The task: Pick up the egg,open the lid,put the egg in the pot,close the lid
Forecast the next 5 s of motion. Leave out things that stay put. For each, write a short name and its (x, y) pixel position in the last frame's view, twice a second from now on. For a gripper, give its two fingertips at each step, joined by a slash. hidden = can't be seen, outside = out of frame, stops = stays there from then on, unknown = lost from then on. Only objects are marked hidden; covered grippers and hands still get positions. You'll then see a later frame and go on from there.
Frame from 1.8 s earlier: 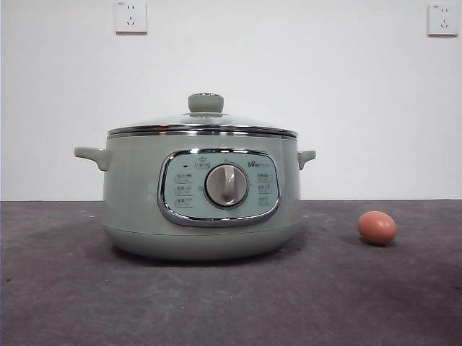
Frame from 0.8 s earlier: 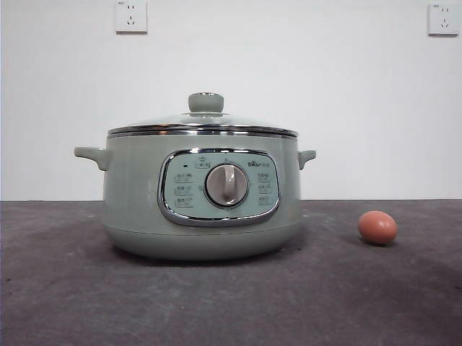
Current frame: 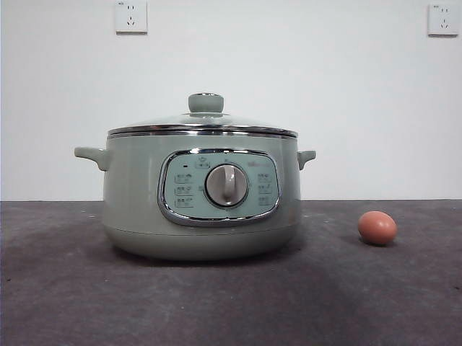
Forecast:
glass pot lid with green knob: (203, 121) (203, 121) (203, 121) (203, 121) (203, 121) (203, 121) (203, 120) (195, 97) (190, 83) hidden hidden
left gripper: outside outside outside outside (177, 60)/(219, 34) (188, 116)/(232, 103) (190, 114)/(223, 107) (182, 83)/(212, 76) (177, 65)/(206, 58) outside outside
right gripper: outside outside outside outside outside outside outside outside outside (381, 137)/(438, 145) (351, 201)/(408, 206)

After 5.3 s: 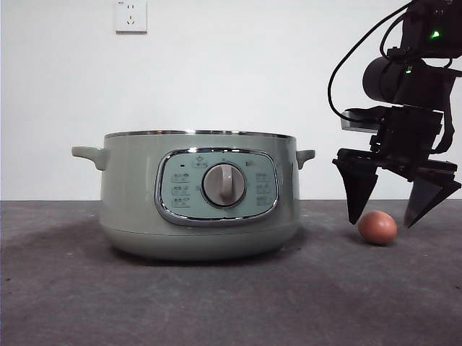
glass pot lid with green knob: hidden hidden hidden hidden hidden hidden hidden hidden (177, 54) (194, 95) (200, 113)
brown egg: (377, 228) (384, 228) (383, 213) (298, 50) hidden hidden hidden hidden hidden hidden hidden
left gripper: outside outside outside outside outside outside outside outside (168, 30)/(199, 23) (186, 73)/(217, 70) (191, 98)/(222, 95)
right gripper: (353, 223)/(406, 227) (365, 225)/(399, 223) (365, 208)/(396, 207) (286, 40)/(316, 45) (202, 110)/(233, 117) (187, 139)/(226, 144) (182, 107)/(234, 112) outside outside outside outside

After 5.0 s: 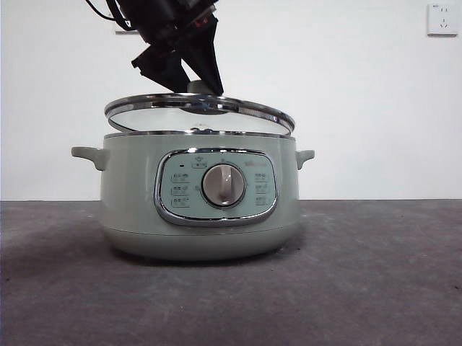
left gripper: (191, 97)/(222, 94) (191, 108)/(221, 103) (188, 110)/(219, 105) (189, 111)/(219, 106) (190, 112)/(219, 107) (187, 113)/(226, 101) (168, 64)/(204, 42) outside outside outside outside

